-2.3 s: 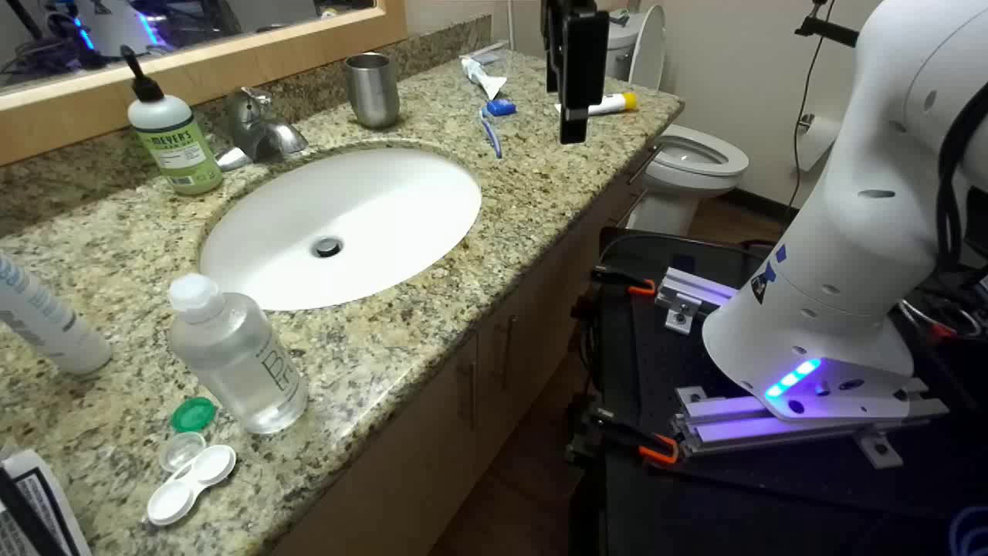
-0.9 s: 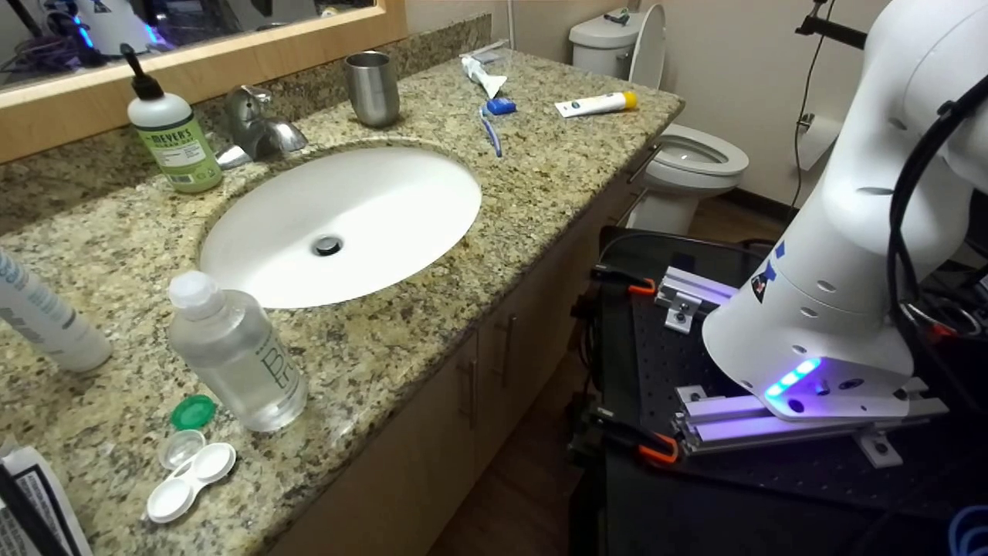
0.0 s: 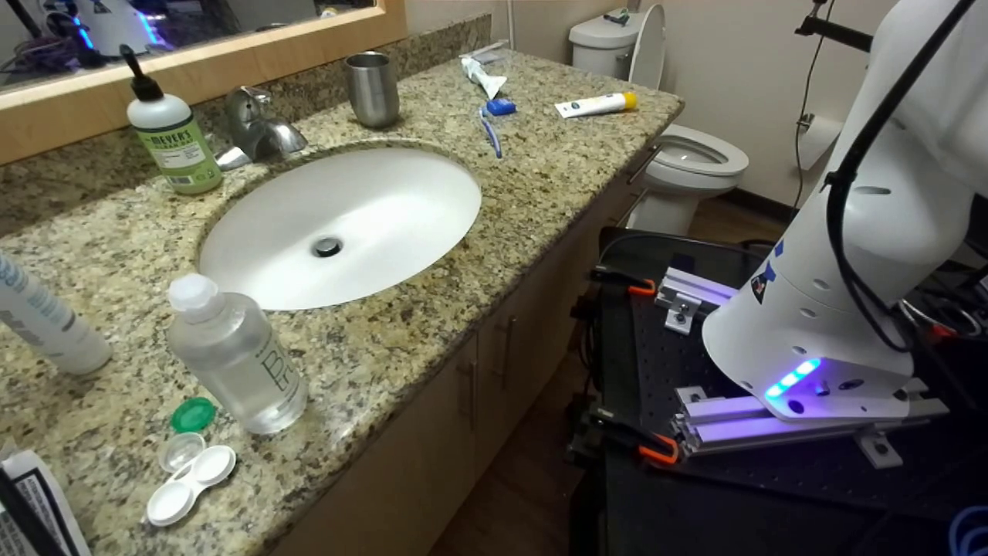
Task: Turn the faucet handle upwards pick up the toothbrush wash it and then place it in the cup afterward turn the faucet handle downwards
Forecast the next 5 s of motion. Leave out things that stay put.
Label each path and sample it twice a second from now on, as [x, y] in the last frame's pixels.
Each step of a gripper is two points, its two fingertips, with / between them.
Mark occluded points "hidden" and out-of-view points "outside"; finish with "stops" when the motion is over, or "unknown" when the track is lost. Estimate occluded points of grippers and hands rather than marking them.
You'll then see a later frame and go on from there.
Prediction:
chrome faucet handle: [245, 102] [245, 102] [245, 102] [245, 102] [245, 102] [245, 102] [245, 101] [239, 94] [232, 86] stops
gripper: outside outside/[208, 9] [281, 54]/[219, 75] [285, 72]/[226, 95] [288, 81]/[231, 104] [286, 86]/[238, 106] [273, 98]/[254, 105] [261, 82]/[241, 86] [184, 10]/[158, 6] outside outside

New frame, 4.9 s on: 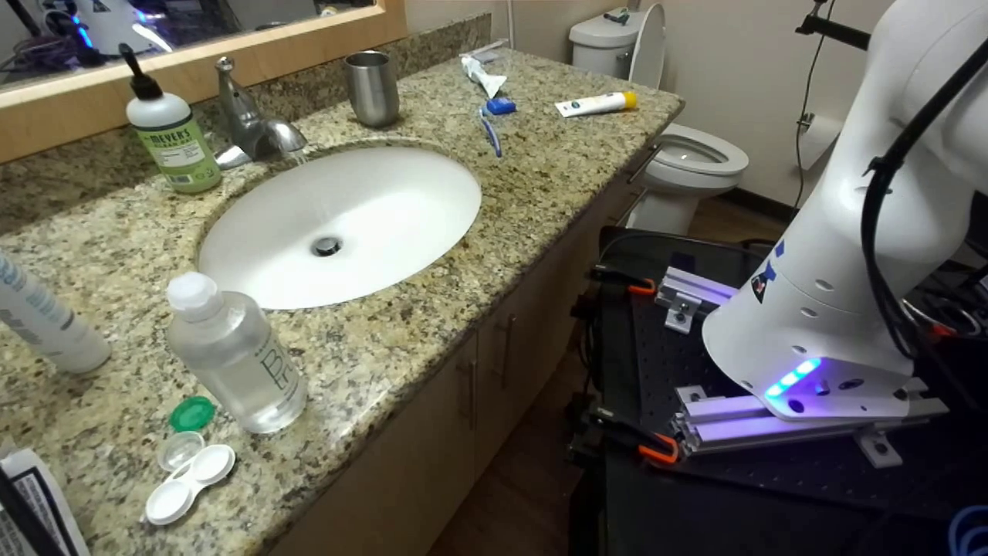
gripper: outside outside outside [459, 25]/[404, 31] [517, 62]/[476, 71] [554, 69]/[519, 78] [548, 118]/[509, 129] [538, 135]/[497, 144] [515, 142]/[471, 147] [522, 147]/[477, 152] [518, 147]/[488, 151]

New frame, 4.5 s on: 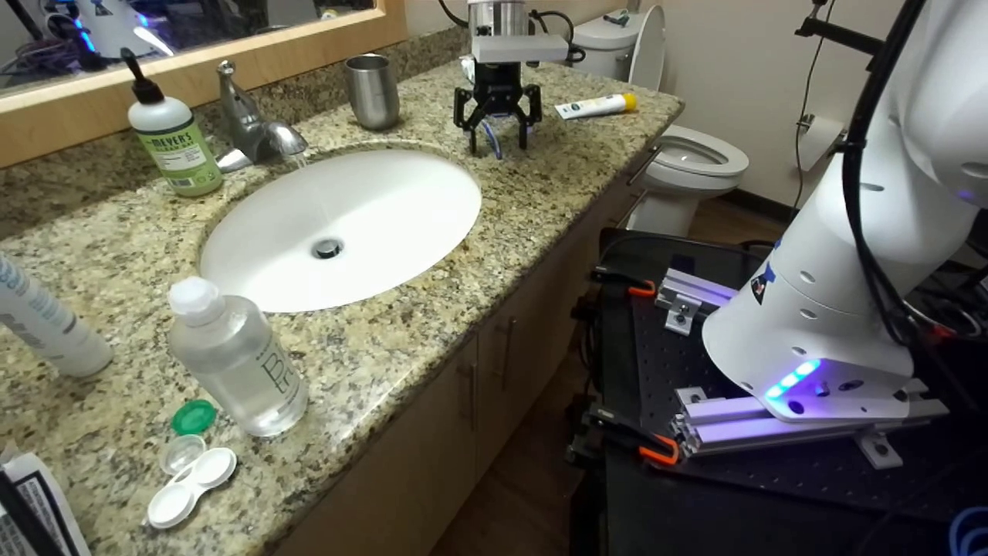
blue toothbrush: [491, 133] [492, 133] [483, 140] [482, 145] [515, 139] [484, 137] [452, 136] [421, 136] [395, 154] [377, 173] [359, 179]
gripper: [521, 147]/[476, 151] [519, 147]/[487, 151] [509, 147]/[501, 148] [495, 162]/[490, 163] [552, 135]/[549, 138] [524, 125]/[522, 129] [471, 125]/[470, 128] [462, 127]/[460, 130] [429, 147]/[427, 151] [422, 165]/[420, 169] [388, 181]/[387, 184]

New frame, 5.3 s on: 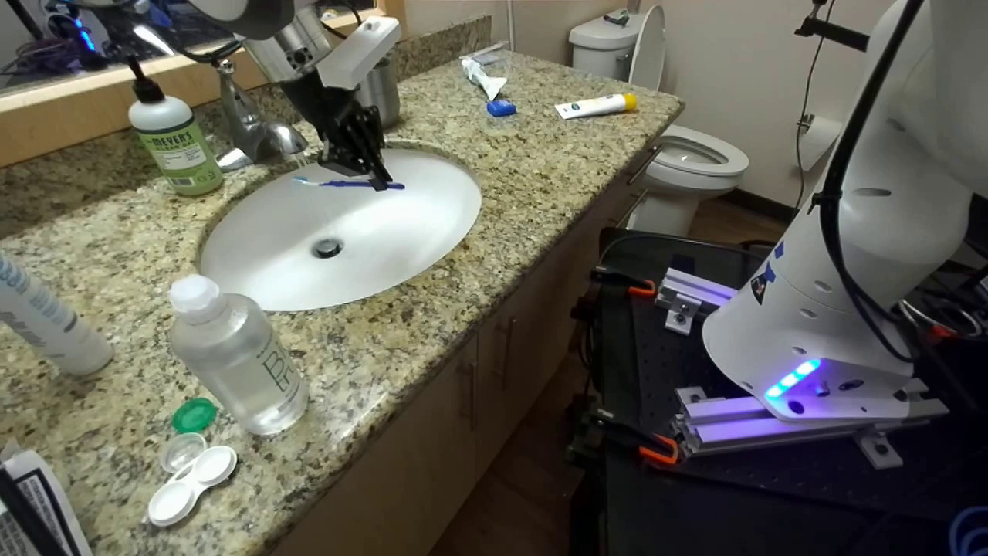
blue toothbrush: [349, 184] [352, 180] [357, 175] [358, 168] [377, 130] [472, 51] [495, 71] [513, 97] [530, 121] [545, 142] [545, 142]
gripper: [385, 183]/[383, 187] [388, 182]/[385, 186] [393, 175]/[391, 179] [393, 175]/[391, 179] [406, 132]/[404, 135] [513, 44]/[511, 46] [526, 75]/[524, 76] [527, 120]/[525, 121] [564, 134]/[562, 135] [574, 151]/[566, 157] [551, 134]/[533, 148]

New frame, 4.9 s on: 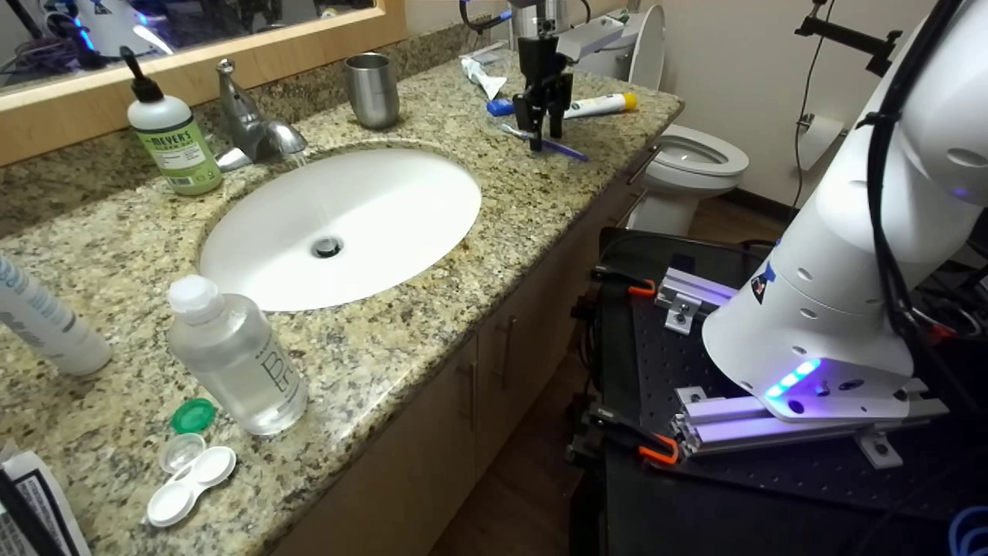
blue toothbrush: [545, 142] [545, 142] [545, 142] [544, 141] [541, 141] [531, 137] [509, 117] [504, 76] [479, 40] [402, 17] hidden
gripper: [556, 137]/[539, 149] [538, 131]/[525, 152] [530, 128]/[520, 148] [523, 130]/[508, 149] [512, 133]/[503, 141] [506, 134]/[505, 135] [471, 99]/[470, 100] [443, 17]/[442, 18] [459, 17]/[457, 17] outside outside

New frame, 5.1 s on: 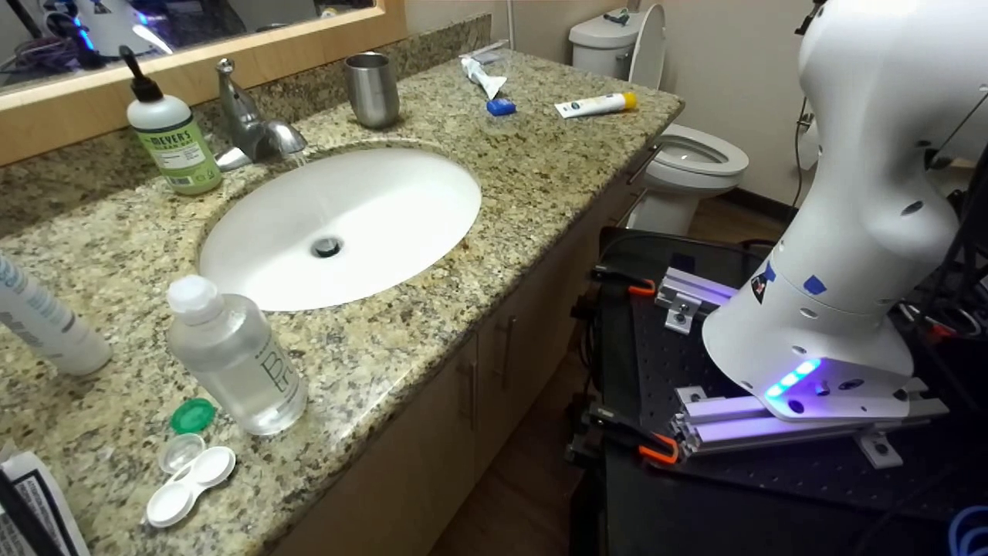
blue toothbrush: hidden hidden hidden hidden hidden hidden [384, 0] [384, 0] [375, 4] [361, 9] [354, 4]

